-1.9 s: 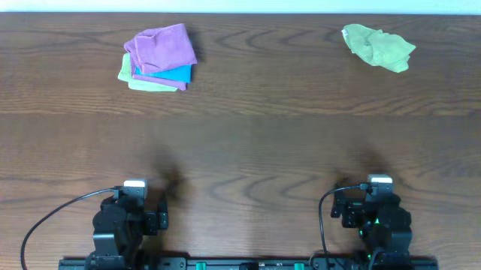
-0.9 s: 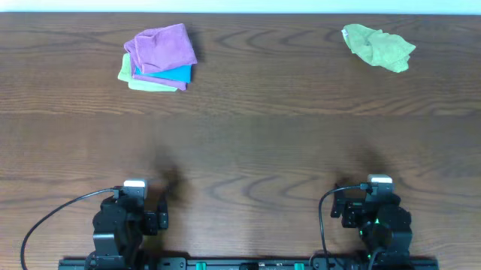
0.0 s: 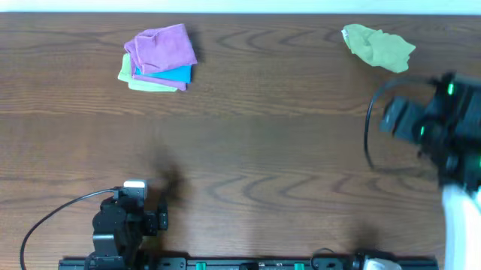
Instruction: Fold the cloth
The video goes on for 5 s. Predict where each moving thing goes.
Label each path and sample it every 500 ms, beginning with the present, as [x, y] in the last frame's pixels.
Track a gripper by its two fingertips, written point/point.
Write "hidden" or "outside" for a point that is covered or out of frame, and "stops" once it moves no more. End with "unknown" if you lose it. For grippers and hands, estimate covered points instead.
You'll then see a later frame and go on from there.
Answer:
light green cloth with white tag: [380, 47] [380, 47] [380, 47] [380, 47] [380, 47] [379, 47] [374, 51] [339, 78] [280, 118] [255, 125] [276, 94]
robot's right gripper: [387, 103]/[432, 119] [392, 43]/[431, 57] [395, 31]/[431, 44] [377, 44]/[407, 54] [369, 52]/[393, 60] [378, 55]/[378, 55] [371, 61]/[371, 61] [357, 42]/[357, 42] [282, 89]/[282, 89] [263, 97]/[263, 97] [323, 68]/[363, 64]

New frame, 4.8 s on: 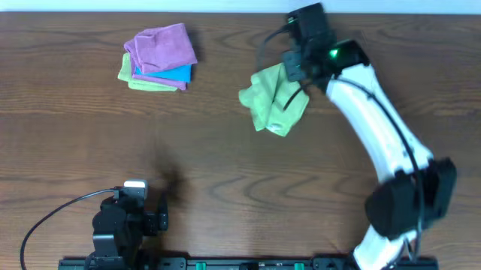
light green cloth with white tag: [274, 99] [280, 86] [280, 86] [280, 86] [280, 86] [280, 86] [286, 90] [298, 106] [313, 121] [319, 126] [322, 129]
robot's left gripper: [127, 191]/[164, 194] [127, 191]/[164, 194] [125, 191]/[162, 194] [125, 191]/[162, 194] [125, 191]/[162, 194] [125, 191]/[162, 194] [131, 178]/[168, 183] [146, 172]/[176, 172] [148, 176]/[175, 172] [147, 176]/[174, 171] [145, 177]/[172, 171]
robot's right gripper: [297, 63]/[326, 56] [299, 84]/[336, 84] [285, 106]/[309, 115] [284, 111]/[304, 121] [286, 105]/[302, 115] [289, 109]/[296, 113] [298, 107]/[298, 107] [316, 109]/[316, 109] [347, 140]/[364, 148] [344, 138]/[368, 150] [335, 148]/[336, 149]

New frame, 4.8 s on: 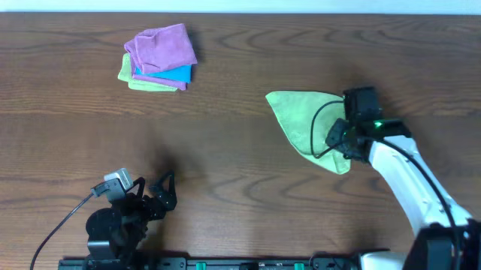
light green cloth with white tag: [319, 127] [325, 133] [331, 138] [335, 141] stops
robot's left gripper: [145, 177]/[172, 171] [157, 173]/[181, 166] [175, 158]/[196, 152] [179, 160]/[198, 150] [218, 129]/[243, 121] [258, 145]/[277, 132] [278, 163]/[298, 153] [290, 174]/[312, 164] [297, 171]/[318, 159] [315, 170]/[326, 163] [308, 161]/[317, 157]
robot's right gripper: [335, 140]/[346, 145] [344, 140]/[344, 140] [396, 143]/[420, 156] [390, 140]/[421, 160] [375, 132]/[405, 152] [371, 131]/[401, 151] [369, 118]/[398, 138] [369, 112]/[397, 132] [366, 111]/[394, 131] [365, 111]/[393, 131] [361, 112]/[389, 132]

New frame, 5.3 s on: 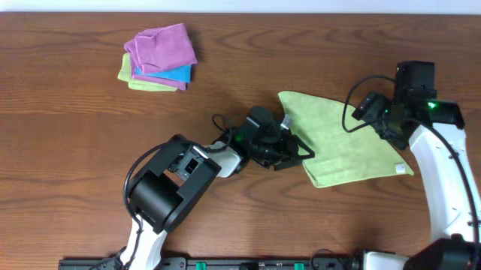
light green cloth with white tag: [336, 141] [336, 141] [336, 141] [336, 141] [328, 140] [302, 138] [277, 141] [271, 145] stops
robot's left gripper: [304, 161]/[314, 156] [304, 176]/[318, 171] [309, 178]/[324, 173] [314, 176]/[323, 173] [306, 167]/[307, 167] [246, 130]/[247, 130] [225, 165]/[226, 165] [221, 172]/[222, 172] stops
robot's right gripper: [359, 111]/[387, 132] [359, 111]/[387, 132] [356, 110]/[383, 131] [354, 110]/[382, 130] [351, 111]/[378, 131] [345, 121]/[373, 136] [324, 161]/[348, 177] [312, 181]/[333, 196] [307, 177]/[321, 191] [300, 180]/[309, 188] [310, 184]/[310, 184]

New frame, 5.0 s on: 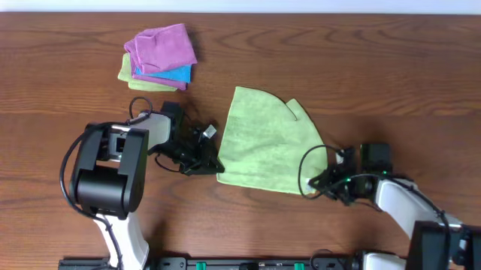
light green cloth with white tag: [271, 143] [268, 113] [271, 81] [278, 60] [281, 62] [270, 90] [261, 113] [260, 131] [259, 135] [259, 127] [259, 121]
robot's left gripper: [224, 171]/[224, 170] [231, 116]/[231, 115] [228, 72]/[228, 72] [229, 27]/[229, 27] [226, 47]/[226, 47] [225, 100]/[226, 100] [221, 129]/[221, 129] [217, 171]/[217, 171] [217, 174]/[217, 174] [222, 153]/[222, 153] [221, 133]/[221, 133]
robot's right gripper: [311, 182]/[311, 182] [315, 118]/[315, 118] [321, 71]/[321, 71] [329, 26]/[329, 26] [327, 45]/[327, 45] [318, 90]/[318, 90] [307, 121]/[307, 121] [305, 159]/[305, 159] [306, 162]/[306, 162] [304, 135]/[304, 135] [305, 114]/[305, 114]

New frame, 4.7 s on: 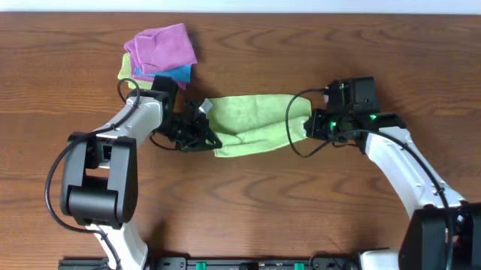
light green cloth with white tag: [259, 124] [259, 119] [260, 115] [259, 114] stops
robot's left gripper: [221, 145]/[222, 145] [220, 127]/[220, 127] [217, 113]/[217, 112] [212, 105]/[213, 105] [210, 100]/[210, 100] [209, 104]/[210, 104] [193, 102]/[208, 100] [202, 86]/[205, 85] [228, 101]/[228, 101] [223, 106]/[224, 106] [224, 109]/[225, 109]
robot's right gripper: [305, 125]/[305, 125] [298, 110]/[298, 110] [300, 101]/[300, 101] [301, 97]/[301, 97] [299, 98]/[299, 98] [295, 100]/[304, 101] [291, 103]/[312, 107] [299, 100]/[327, 109] [305, 106]/[330, 122] [295, 112]/[317, 128] [295, 110]/[316, 126]

